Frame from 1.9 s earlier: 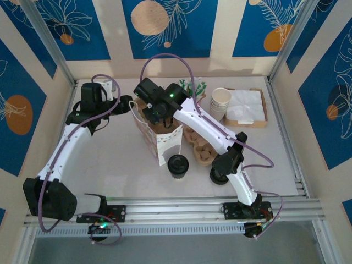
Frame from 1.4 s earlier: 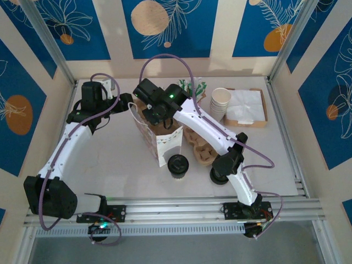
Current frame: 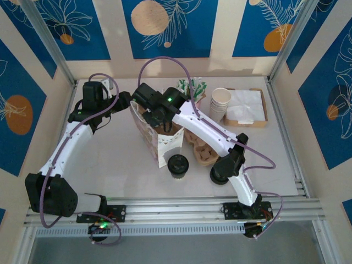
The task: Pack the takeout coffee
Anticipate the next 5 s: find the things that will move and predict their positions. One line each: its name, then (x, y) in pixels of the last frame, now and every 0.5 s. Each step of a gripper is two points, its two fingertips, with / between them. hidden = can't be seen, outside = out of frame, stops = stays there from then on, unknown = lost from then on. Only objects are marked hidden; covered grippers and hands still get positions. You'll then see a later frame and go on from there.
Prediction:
brown cardboard cup carrier: (158, 121) (159, 124) (161, 126) (161, 127) (161, 127) (161, 129) (161, 130) (161, 131) (161, 132) (162, 134) (163, 135)
robot's left gripper: (119, 101)/(129, 97) (122, 102)/(132, 98) (121, 100)/(132, 97) (117, 106)/(129, 103) stops
robot's right gripper: (155, 119)/(160, 115) (156, 123)/(161, 120) (158, 124)/(163, 121) (158, 127)/(163, 124) (157, 128)/(164, 123) (153, 126)/(164, 120) (153, 126)/(163, 120) (153, 126)/(162, 120) (152, 123)/(162, 117) (150, 118)/(161, 112) (154, 104)/(166, 98)

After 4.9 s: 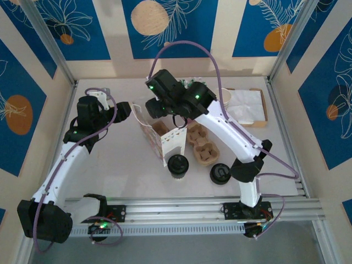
patterned paper bag: (161, 129) (161, 128) (163, 127) (168, 122) (166, 123) (165, 123) (165, 124) (165, 124) (167, 124) stops
robot's left gripper: (116, 108)/(129, 105) (116, 108)/(129, 105) (107, 109)/(123, 105) (123, 112)/(134, 109) (138, 116)/(149, 115) (136, 120)/(142, 118) (142, 123)/(143, 123) (149, 123)/(149, 123) (156, 116)/(156, 116) (149, 113)/(150, 113) (147, 114)/(154, 113)
robot's right gripper: (152, 107)/(164, 101) (163, 99)/(175, 94) (174, 96)/(176, 96) (182, 96)/(182, 96) (186, 102)/(186, 102) (181, 111)/(182, 111) (179, 113)/(179, 113) (177, 114)/(177, 114) (175, 114)/(176, 114) (178, 106)/(187, 108) (177, 100)/(194, 103)

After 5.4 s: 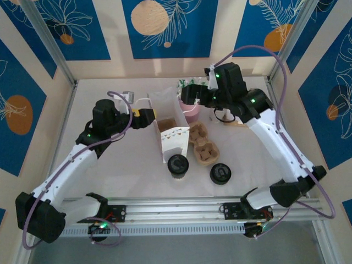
coffee cup with black lid: (178, 167) (178, 167) (178, 167) (178, 167) (178, 167) (178, 167) (176, 166) (179, 168) (175, 160) (171, 130) (167, 99)
robot's left gripper: (142, 111)/(155, 111) (130, 105)/(147, 108) (120, 107)/(138, 108) (121, 109)/(139, 109) (121, 109)/(139, 109) (121, 109)/(139, 110) (121, 109)/(139, 110) (121, 109)/(139, 110) (125, 110)/(137, 110) (131, 109)/(139, 110) (134, 109)/(141, 110)
robot's right gripper: (184, 95)/(204, 97) (180, 136)/(199, 126) (176, 172)/(191, 157) (173, 172)/(188, 159) (174, 169)/(188, 157) (173, 169)/(186, 158) (172, 169)/(183, 159) (176, 171)/(186, 162) (177, 165)/(187, 154) (172, 124)/(185, 115) (163, 100)/(177, 94)

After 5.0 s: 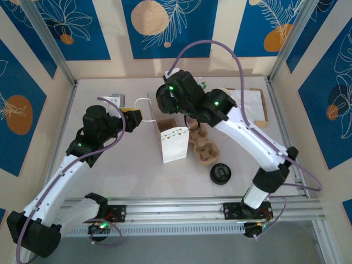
patterned paper bag: (169, 124) (170, 125) (170, 125) (170, 126) (171, 126) (170, 127) (171, 126) (172, 127) (172, 127) (172, 129) (172, 131)
coffee cup with black lid: (167, 99) (167, 106) (168, 113) (168, 117) (167, 120) (167, 122) (168, 122) (169, 124) (169, 124) (169, 126) (168, 127)
robot's right gripper: (163, 100)/(177, 94) (160, 108)/(173, 103) (160, 110)/(173, 106) (161, 114)/(174, 109) (163, 117)/(175, 113) (161, 118)/(173, 114) (161, 115)/(172, 111) (162, 119)/(173, 115) (162, 119)/(173, 115) (163, 120)/(174, 116) (163, 122)/(174, 118)

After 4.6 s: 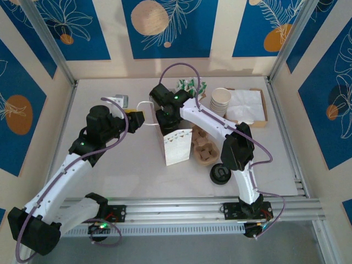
patterned paper bag: (172, 129) (172, 131) (173, 132) (173, 132) (173, 133) (173, 133) (173, 133) (173, 134) (173, 136) (172, 135) (176, 136)
robot's right gripper: (163, 121)/(174, 117) (163, 122)/(174, 118) (163, 124)/(174, 120) (164, 125)/(175, 121) (163, 125)/(175, 122) (163, 125)/(175, 122) (164, 125)/(175, 122) (162, 128)/(177, 124) (161, 118)/(178, 114) (162, 115)/(178, 110) (161, 121)/(174, 117)

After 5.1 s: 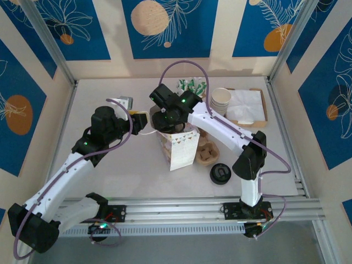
coffee cup with black lid: (165, 124) (166, 124) (167, 122) (166, 120) (173, 123) (175, 127) (173, 130) (173, 132) stops
robot's right gripper: (160, 123)/(173, 119) (161, 120)/(175, 116) (163, 119)/(176, 113) (160, 119)/(173, 113) (165, 120)/(177, 114) (169, 125)/(180, 120) (167, 126)/(178, 121) (168, 129)/(178, 124) (168, 129)/(179, 125) stops

